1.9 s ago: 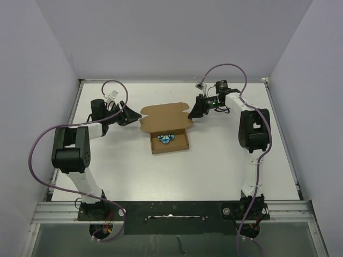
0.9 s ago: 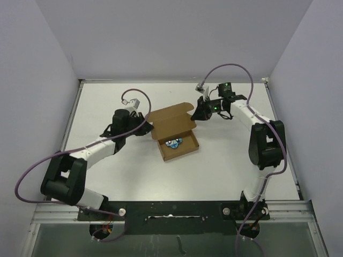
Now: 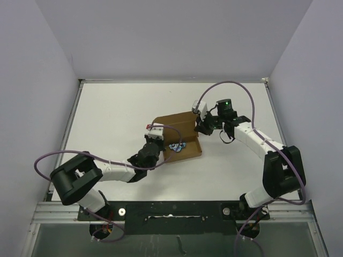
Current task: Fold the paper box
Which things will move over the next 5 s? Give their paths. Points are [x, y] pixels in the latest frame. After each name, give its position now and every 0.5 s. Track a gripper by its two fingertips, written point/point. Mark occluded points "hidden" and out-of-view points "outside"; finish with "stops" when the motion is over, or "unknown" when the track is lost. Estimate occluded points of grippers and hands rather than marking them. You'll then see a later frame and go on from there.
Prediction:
brown cardboard box: [179, 137] [181, 139] [184, 144] [187, 147] [188, 148] [188, 148] [188, 148] [188, 149] [188, 151] stops
small blue toy: [177, 147] [179, 147] [181, 148] [183, 150] stops
robot's left gripper: [161, 132]/[163, 132] [164, 136]/[165, 136] [167, 143]/[168, 143] [169, 147]/[170, 148] [171, 151]/[175, 152] [170, 159]/[185, 165] [145, 128]/[159, 129] [165, 125]/[176, 127] [174, 135]/[181, 137] [175, 139]/[182, 141] [175, 140]/[182, 142]
robot's right gripper: [195, 130]/[195, 129] [197, 134]/[197, 133] [201, 139]/[201, 138] [203, 144]/[204, 143] [205, 147]/[206, 146] [206, 147]/[206, 146] [206, 147]/[206, 146] [206, 147]/[206, 146] [209, 150]/[211, 146] [221, 145]/[223, 142] [211, 145]/[211, 145]

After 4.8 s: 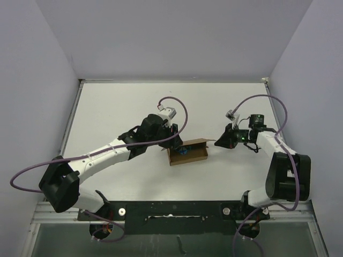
brown cardboard box: [188, 152] [187, 153] [186, 153] [183, 154] [179, 155] [177, 157] [174, 157] [173, 159] [172, 160] stops
robot's left gripper: [175, 140]/[182, 142] [175, 142]/[181, 144] [174, 146]/[181, 148] [174, 147]/[181, 149] [174, 149]/[180, 150] [174, 149]/[180, 151] [173, 150]/[180, 151] [173, 151]/[179, 153] [173, 154]/[179, 155] [174, 152]/[181, 153] [175, 153]/[182, 154]
robot's right gripper: [215, 144]/[215, 144] [206, 144]/[206, 144] [205, 151]/[205, 151] [201, 150]/[201, 150] [198, 155]/[199, 155] [195, 159]/[195, 159] [193, 160]/[194, 160] [195, 157]/[195, 158] [198, 152]/[198, 152] [196, 157]/[196, 157] [191, 165]/[192, 165]

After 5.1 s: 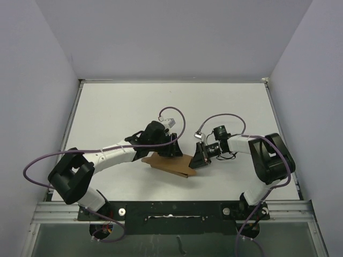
brown cardboard box: [171, 163] [168, 163] [168, 163] [168, 162] [168, 162] [168, 162] [168, 162] [168, 161] [167, 160] [167, 159] [168, 157]
robot's left gripper: [176, 154]/[182, 154] [171, 146]/[179, 148] [174, 180]/[175, 181] [176, 181]/[181, 183] [178, 172]/[185, 175] [177, 171]/[186, 174] [181, 167]/[189, 169] [181, 167]/[185, 168] [183, 167]/[184, 167] [182, 167]/[183, 168] [180, 167]/[181, 167]
robot's right gripper: [188, 168]/[189, 168] [190, 160]/[191, 161] [193, 152]/[194, 152] [195, 149]/[196, 149] [197, 148]/[197, 148] [198, 147]/[199, 146] [197, 148]/[198, 147] [197, 148]/[198, 147] [195, 149]/[196, 149] [193, 152]/[194, 151] [192, 154]/[193, 153]

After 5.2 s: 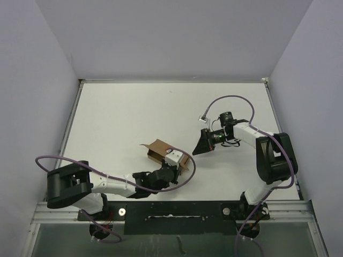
robot's left gripper: [180, 167]/[181, 167] [179, 168]/[180, 169] [179, 165]/[183, 168] [179, 163]/[182, 165] [180, 164]/[182, 165] [179, 164]/[180, 165] [177, 164]/[180, 167] [167, 169]/[175, 175] [157, 165]/[165, 170] [150, 139]/[158, 139] [151, 134]/[159, 136]
robot's right gripper: [192, 154]/[193, 154] [192, 154]/[193, 154] [193, 154]/[193, 154] [193, 154]/[193, 154] [193, 154]/[193, 154] [193, 154]/[193, 154] [193, 155]/[193, 154] [192, 155]/[193, 154] [181, 159]/[182, 159] [182, 166]/[182, 165] [190, 162]/[190, 159]

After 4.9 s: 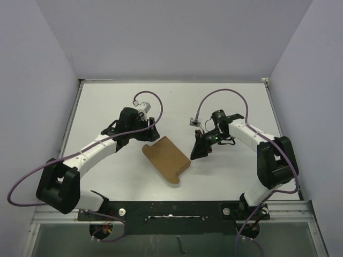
brown cardboard box: [167, 159] [167, 159] [171, 156] [183, 152] [183, 152] [183, 151] [184, 150] [185, 149] stops
robot's left gripper: [150, 135]/[159, 136] [156, 136]/[163, 138] [154, 148]/[161, 148] [158, 156]/[166, 156] [149, 159]/[159, 157] [152, 156]/[161, 152] [153, 159]/[163, 153] [164, 154]/[173, 147] [166, 154]/[174, 147] [165, 156]/[174, 147] [170, 151]/[175, 146]
robot's right gripper: [190, 159]/[190, 157] [190, 171]/[190, 169] [192, 155]/[193, 153] [201, 137]/[204, 132] [193, 152]/[192, 136] [193, 140]/[199, 137] [196, 139]/[198, 140] [198, 138]/[199, 139] stops

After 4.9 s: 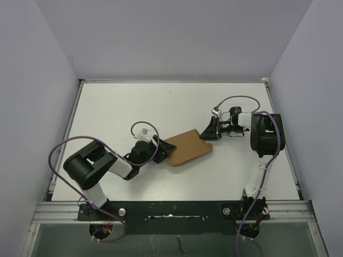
brown cardboard box: [186, 148] [183, 143] [179, 140] [173, 141] [173, 141] [174, 141] [183, 127] [189, 128] [187, 139] [187, 142] [188, 142]
robot's left gripper: [170, 152]/[175, 146] [170, 149]/[174, 144] [163, 144]/[166, 136] [161, 148]/[163, 139] [162, 148]/[164, 138] [161, 148]/[164, 132] [155, 141]/[159, 125] [147, 147]/[158, 140] [149, 147]/[163, 144] [152, 142]/[167, 139] [158, 141]/[171, 140]
robot's right gripper: [199, 138]/[200, 139] [204, 130]/[208, 130] [192, 151]/[189, 129] [184, 155]/[178, 136] [179, 150]/[175, 134] [178, 145]/[176, 135] [186, 135]/[189, 125] [190, 127]/[193, 126] [183, 137]/[187, 142] [190, 138]/[199, 141] [202, 137]/[202, 137]

